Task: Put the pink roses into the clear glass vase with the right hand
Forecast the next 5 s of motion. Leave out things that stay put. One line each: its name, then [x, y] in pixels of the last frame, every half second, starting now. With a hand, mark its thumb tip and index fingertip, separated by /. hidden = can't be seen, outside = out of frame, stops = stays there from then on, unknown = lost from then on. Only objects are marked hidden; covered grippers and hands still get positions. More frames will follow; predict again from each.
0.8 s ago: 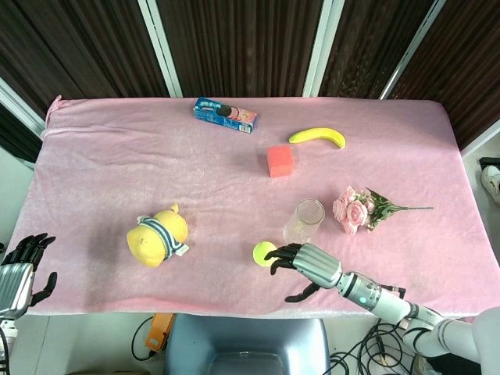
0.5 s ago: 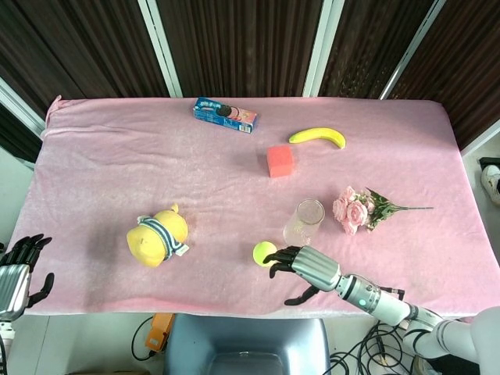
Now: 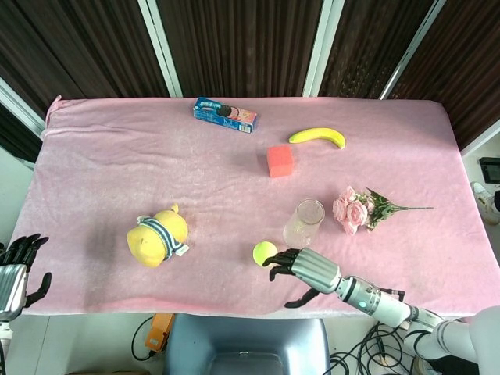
pink rose bouquet: [370, 209] [370, 209] [370, 209] [370, 209] [370, 209] [370, 210] [370, 217] [388, 210] [408, 193] [382, 181] [347, 172]
left robot hand: [48, 273]/[48, 238] [52, 275]/[52, 240] [58, 274]/[60, 239] [59, 273]/[61, 238] [57, 273]/[59, 238] [56, 273]/[57, 238] [53, 272]/[55, 237] stops
right robot hand: [285, 305]/[271, 280] [305, 312]/[292, 285] [352, 294]/[348, 265] [384, 256]/[385, 220] [372, 239]/[372, 198] [360, 226]/[358, 183] [354, 230]/[349, 195] [375, 220]/[372, 187] [411, 207]/[404, 165] [387, 195]/[371, 153] [351, 185]/[329, 145]

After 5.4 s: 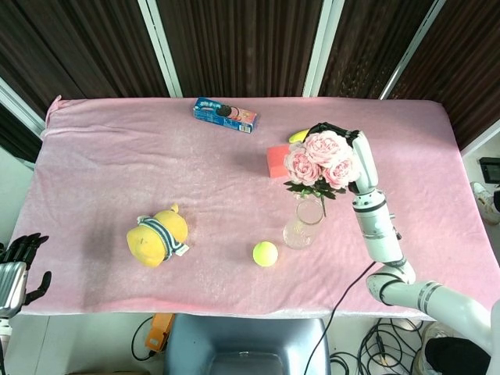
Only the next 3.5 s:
pink rose bouquet: [321, 166] [312, 162] [305, 168] [313, 183] [326, 196] [322, 201] [318, 202] [316, 203]
right robot hand: [327, 179]/[304, 142] [317, 174]/[295, 137] [310, 179]/[289, 144] [318, 192]/[299, 159] [329, 204]/[313, 173] [322, 212]/[315, 167] [322, 226]/[331, 161] [334, 236]/[347, 173]

